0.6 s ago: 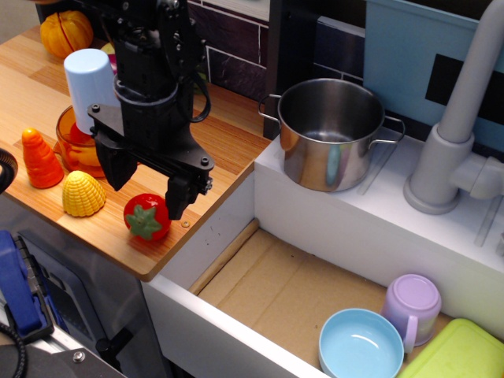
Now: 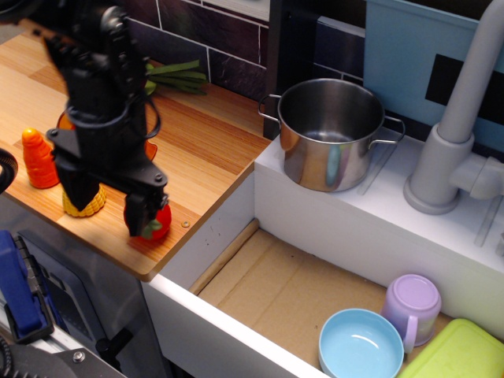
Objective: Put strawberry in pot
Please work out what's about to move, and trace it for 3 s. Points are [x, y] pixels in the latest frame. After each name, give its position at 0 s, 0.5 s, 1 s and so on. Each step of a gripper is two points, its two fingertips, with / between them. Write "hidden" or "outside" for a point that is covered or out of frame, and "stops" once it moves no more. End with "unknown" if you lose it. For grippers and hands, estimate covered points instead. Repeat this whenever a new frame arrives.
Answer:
red toy strawberry: [147, 217] [155, 214] [164, 200] [173, 169] [211, 125] [278, 74] [283, 77]
black robot gripper: [80, 210]/[135, 235] [110, 211]/[165, 234] [134, 198]/[187, 220] [147, 163]/[197, 184] [188, 117]/[237, 138] [255, 67]/[304, 89] [259, 70]/[306, 91]

